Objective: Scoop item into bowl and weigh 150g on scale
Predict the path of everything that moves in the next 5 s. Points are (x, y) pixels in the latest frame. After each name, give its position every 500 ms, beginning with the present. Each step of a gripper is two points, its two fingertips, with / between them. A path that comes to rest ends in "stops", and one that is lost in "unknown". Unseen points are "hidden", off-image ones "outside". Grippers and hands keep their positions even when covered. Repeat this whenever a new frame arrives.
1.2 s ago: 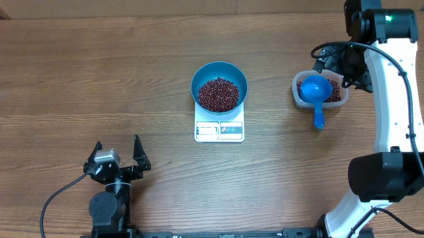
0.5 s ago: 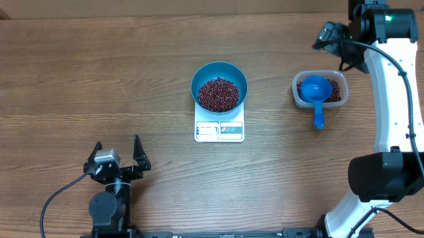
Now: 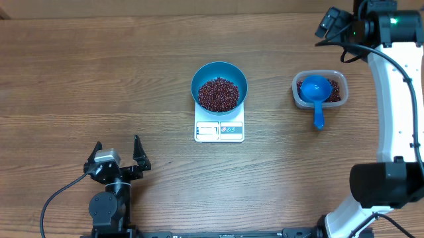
robot's right gripper: (326, 29)/(360, 46) (319, 31)/(352, 47) (321, 60)/(352, 74) (322, 95)/(358, 101) (315, 121)/(350, 124) (315, 129)/(349, 132) (313, 131)/(347, 133) (307, 133)/(344, 131) stops

